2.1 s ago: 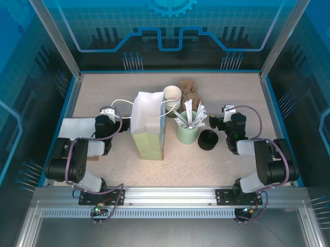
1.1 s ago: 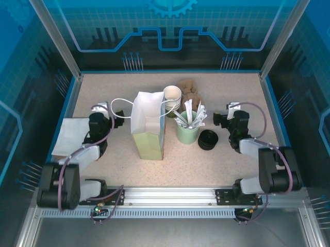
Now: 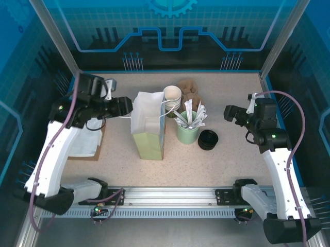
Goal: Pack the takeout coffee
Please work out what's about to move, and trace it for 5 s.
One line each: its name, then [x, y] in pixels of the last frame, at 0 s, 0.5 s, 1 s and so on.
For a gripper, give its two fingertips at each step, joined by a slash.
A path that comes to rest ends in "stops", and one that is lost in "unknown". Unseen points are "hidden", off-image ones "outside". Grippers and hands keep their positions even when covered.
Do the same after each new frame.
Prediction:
paper bag with white handles: [148, 125] [148, 125] [139, 116] [131, 102] [133, 95] stops
green holder with wrapped straws: [189, 126] [189, 126] [189, 126] [189, 126] [189, 126] [189, 126] [189, 126] [188, 126] [187, 124] [204, 117] [231, 109]
robot's left gripper: [118, 109]/[130, 106] [128, 110]/[136, 109] [127, 105]/[127, 105] [119, 83]/[119, 83] [115, 81]/[122, 78] [107, 77]/[122, 72] [109, 101]/[122, 96] [109, 107]/[122, 101] [108, 108]/[121, 102] stops
robot's right gripper: [229, 109]/[249, 114] [230, 111]/[250, 116] [230, 111]/[250, 116] [227, 111]/[246, 115] [217, 118]/[232, 121] [210, 121]/[220, 124] [199, 123]/[206, 127] [197, 122]/[202, 124] [200, 123]/[200, 123] [218, 116]/[218, 116] [255, 113]/[255, 114]

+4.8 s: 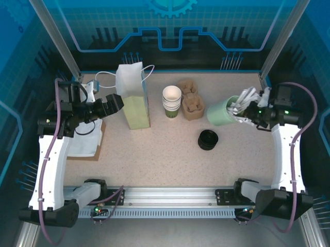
green holder with wrapped straws: [227, 110] [237, 109] [236, 104] stops
green paper coffee cup: [172, 96] [172, 96] [172, 96] [172, 96] [172, 96] [172, 96] [172, 96] [172, 96] [172, 95] [173, 92] [185, 93]
robot's left gripper: [106, 109]/[122, 102] [106, 110]/[122, 103] [107, 110]/[123, 104] [108, 111]/[123, 104] [111, 115]/[125, 108] [140, 127]/[153, 121] [142, 135]/[155, 127] [140, 135]/[154, 127] [139, 136]/[153, 129] [138, 135]/[153, 128] [137, 133]/[152, 126]
robot's right gripper: [245, 114]/[245, 114] [252, 112]/[252, 112] [250, 103]/[251, 104] [246, 100]/[252, 103] [249, 103]/[261, 108] [215, 109]/[225, 112] [184, 97]/[193, 99] [177, 90]/[183, 92] [180, 93]/[181, 93] [181, 88]/[182, 88] [195, 89]/[195, 89]

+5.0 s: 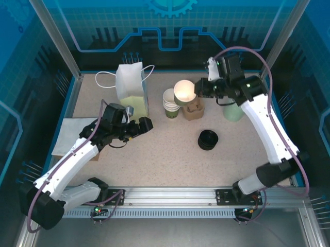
green paper coffee cup: [185, 93] [179, 139] [175, 140] stops
black cup lid: [208, 138] [208, 138] [208, 138] [208, 138] [208, 138] [208, 138] [209, 137] [205, 132] [199, 123] [193, 117] [190, 120]
robot's left gripper: [137, 133]/[152, 126] [137, 132]/[151, 125] [137, 132]/[151, 125] [138, 132]/[153, 125] [141, 133]/[155, 126] [141, 133]/[156, 126] [141, 133]/[156, 126] [146, 130]/[160, 124] [177, 122]/[189, 118] [185, 120]/[194, 117] [186, 120]/[191, 119]
robot's right gripper: [195, 90]/[196, 90] [189, 133]/[189, 133] [181, 134]/[186, 134] [209, 127]/[217, 128] [213, 136]/[220, 137] [214, 138]/[219, 139] [216, 139]/[218, 139] [217, 131]/[220, 131] [205, 116]/[207, 116] [198, 116]/[200, 116] [195, 118]/[197, 118]

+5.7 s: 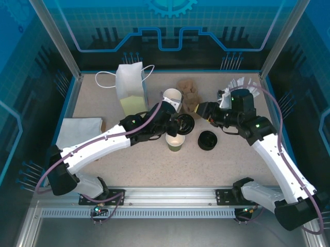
black cup lid: [185, 124] [185, 122] [185, 120] [185, 119] [188, 115] [191, 109] [194, 105] [191, 106] [188, 108] stops
robot's left gripper: [177, 122]/[179, 122] [175, 119]/[176, 119] [175, 118]/[177, 119] [173, 118]/[176, 120] [154, 112]/[171, 118] [161, 110]/[169, 103] [174, 112]/[179, 98] [180, 113]/[184, 99] [181, 112]/[186, 98] stops
robot's right gripper: [196, 110]/[201, 114] [190, 110]/[191, 120] [187, 109]/[187, 116] [185, 110]/[185, 111] [190, 104]/[190, 105] [191, 104]/[191, 104] [192, 110]/[192, 109] [186, 112]/[187, 111] stops

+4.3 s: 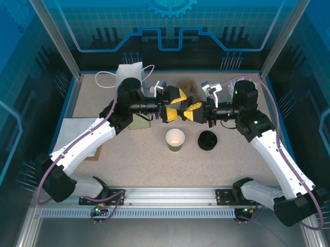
black cup lid: [187, 108] [187, 108] [187, 108] [179, 114] [172, 120] [138, 128] [101, 136] [115, 139] stops
robot's left gripper: [182, 112]/[186, 98] [183, 112]/[187, 100] [183, 112]/[187, 100] [180, 114]/[185, 102] [167, 120]/[176, 112] [162, 127]/[175, 126] [159, 127]/[173, 128] [143, 125]/[158, 124] [140, 130]/[158, 128] stops
robot's right gripper: [185, 113]/[185, 113] [185, 113]/[185, 112] [185, 113]/[185, 112] [184, 116]/[184, 112] [184, 119]/[186, 114] [198, 124]/[209, 124] [202, 128]/[216, 130] [207, 131]/[222, 132] [211, 136]/[221, 136] [199, 141]/[207, 141] [198, 142]/[202, 142]

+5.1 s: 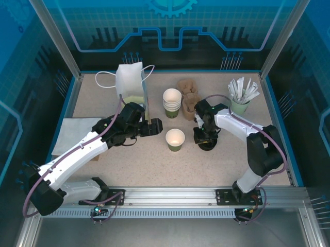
black cup lid: [208, 139] [208, 139] [207, 123] [205, 120] [202, 117] [200, 114] [199, 116] [197, 118] [190, 124] [179, 132] [172, 137]
robot's left gripper: [141, 129]/[159, 126] [142, 128]/[160, 125] [156, 110]/[170, 120] [183, 98]/[189, 121] [196, 101]/[198, 125] [199, 102]/[200, 125] [199, 106]/[199, 126] [198, 109]/[198, 127] [188, 116]/[188, 133] [169, 131]/[170, 146] [169, 129]/[170, 144]
robot's right gripper: [198, 143]/[202, 142] [199, 141]/[201, 141] [202, 120]/[203, 120] [203, 109]/[202, 110] [202, 110]/[202, 110] [200, 111]/[200, 112] [198, 113]/[198, 113] [197, 115]/[197, 116] [197, 119]/[199, 122] [204, 129]/[211, 132] [208, 136]/[217, 138]

